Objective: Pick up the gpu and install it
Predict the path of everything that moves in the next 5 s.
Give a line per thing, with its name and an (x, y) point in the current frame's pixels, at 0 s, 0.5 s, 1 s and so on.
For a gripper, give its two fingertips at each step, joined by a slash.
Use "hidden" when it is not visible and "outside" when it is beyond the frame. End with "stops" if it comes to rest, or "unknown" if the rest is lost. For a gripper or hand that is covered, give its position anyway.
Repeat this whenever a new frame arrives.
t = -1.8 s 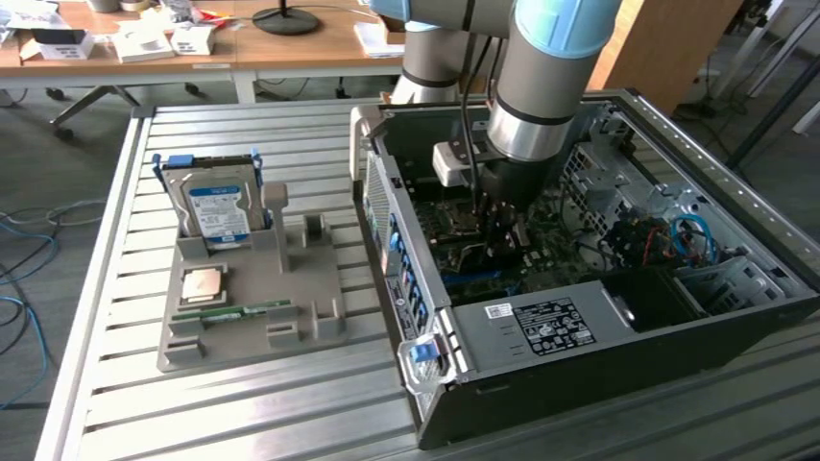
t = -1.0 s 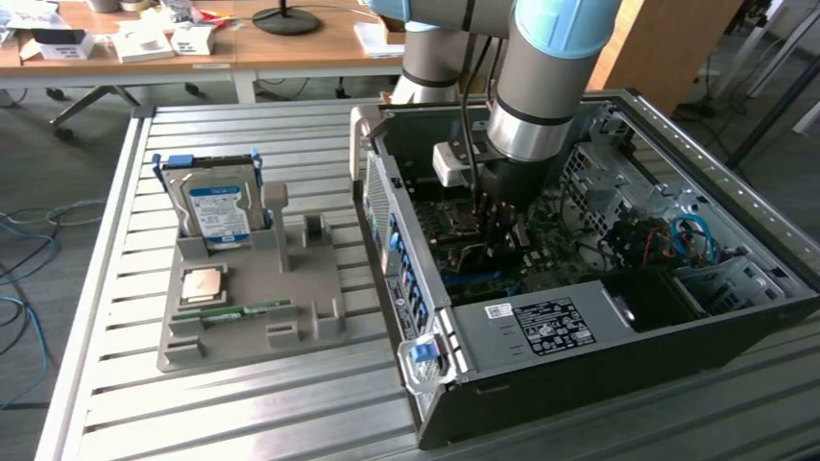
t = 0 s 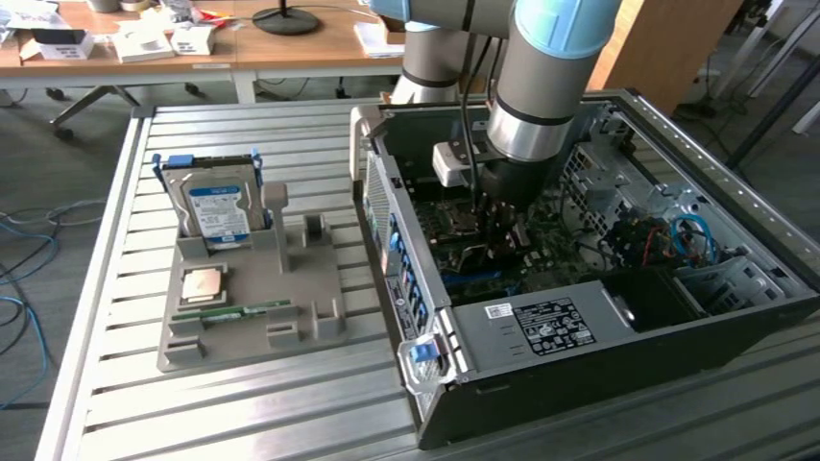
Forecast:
gripper: (480, 245)/(486, 259) (480, 245)/(486, 259) (480, 245)/(486, 259) (480, 245)/(487, 259) (479, 243)/(488, 261) (479, 243)/(488, 261) (479, 242)/(488, 261) (480, 240)/(488, 259) (481, 237)/(490, 255) (483, 232)/(491, 251) (484, 227)/(494, 245)

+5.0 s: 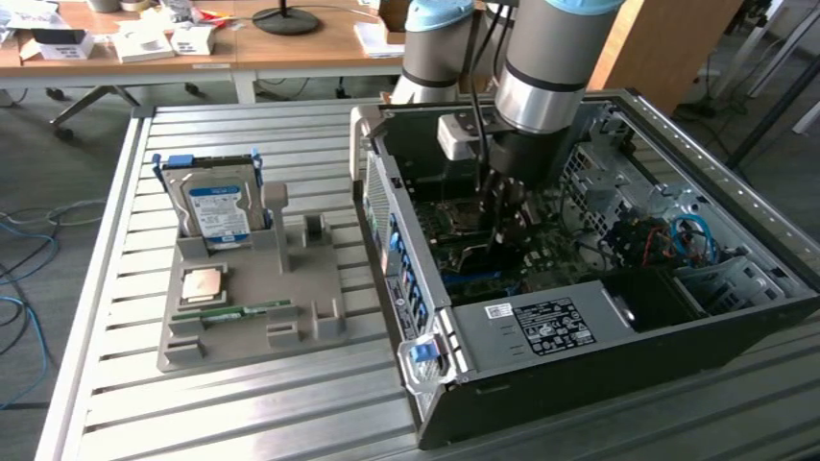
gripper: (484, 227)/(494, 245) (487, 221)/(496, 240) (488, 215)/(498, 234) (491, 209)/(500, 228) (493, 202)/(503, 221) (495, 195)/(506, 214) (497, 190)/(508, 209) stops

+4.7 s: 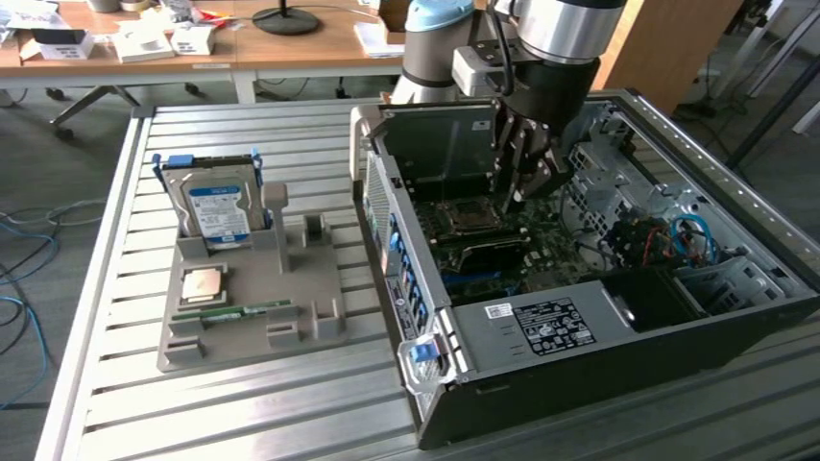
gripper: (500, 188)/(510, 207) (500, 188)/(510, 207) (501, 190)/(509, 206) (503, 195)/(507, 202) (505, 198)/(505, 198) (505, 198)/(505, 198) (504, 201)/(504, 201) (502, 205)/(502, 205) stops

